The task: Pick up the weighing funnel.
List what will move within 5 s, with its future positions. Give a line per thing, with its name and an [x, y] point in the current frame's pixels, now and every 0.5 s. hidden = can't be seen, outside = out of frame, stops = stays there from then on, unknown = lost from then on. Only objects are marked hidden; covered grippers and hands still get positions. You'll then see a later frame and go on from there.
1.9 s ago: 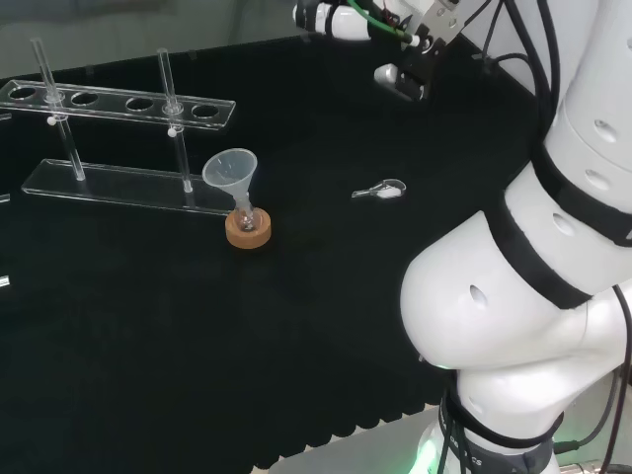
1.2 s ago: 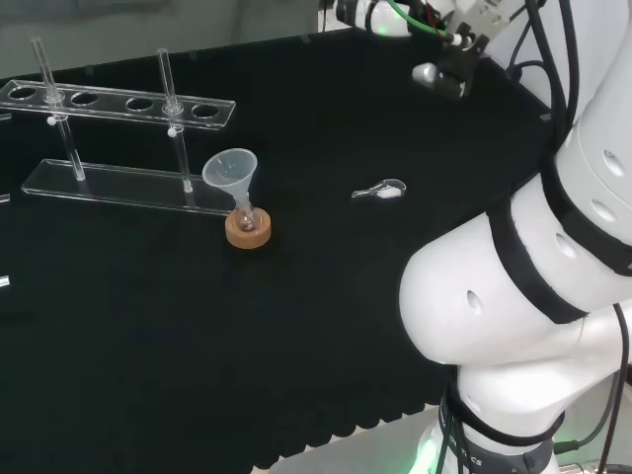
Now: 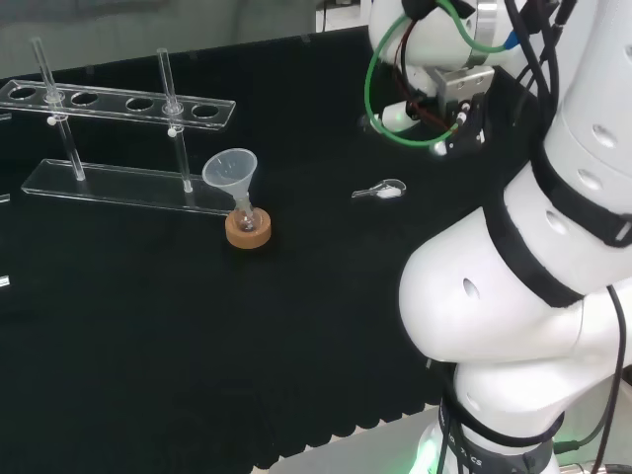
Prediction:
glass weighing funnel with white powder: [381, 190] [381, 190] [381, 190] [381, 190] [381, 190] [381, 190] [378, 190] [378, 193] [385, 199] [388, 202] [389, 203]
robot's hand: [369, 103] [364, 131] [384, 162] [387, 177] [383, 182] [379, 188] [374, 193] [368, 197] [377, 202] stops

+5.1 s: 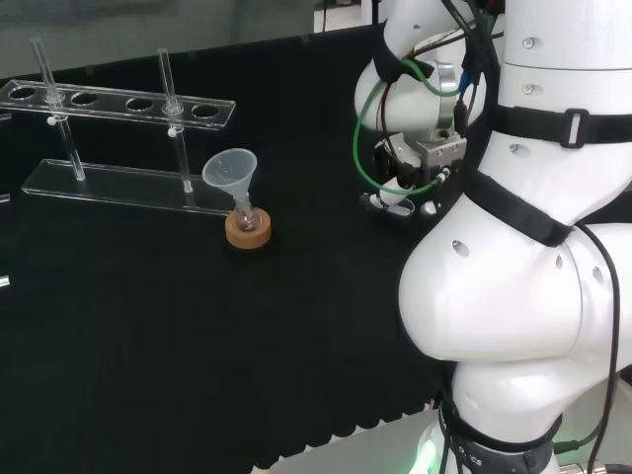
glass weighing funnel with white powder: [389, 203] [389, 203] [389, 203] [389, 203] [389, 203] [389, 203] [391, 203] [395, 202] [395, 193] [396, 184] [398, 149]
robot's hand: [374, 194] [368, 164] [381, 166] [384, 178] [386, 195] [388, 202] [390, 205] [395, 208] [396, 205] [394, 192] [394, 157]

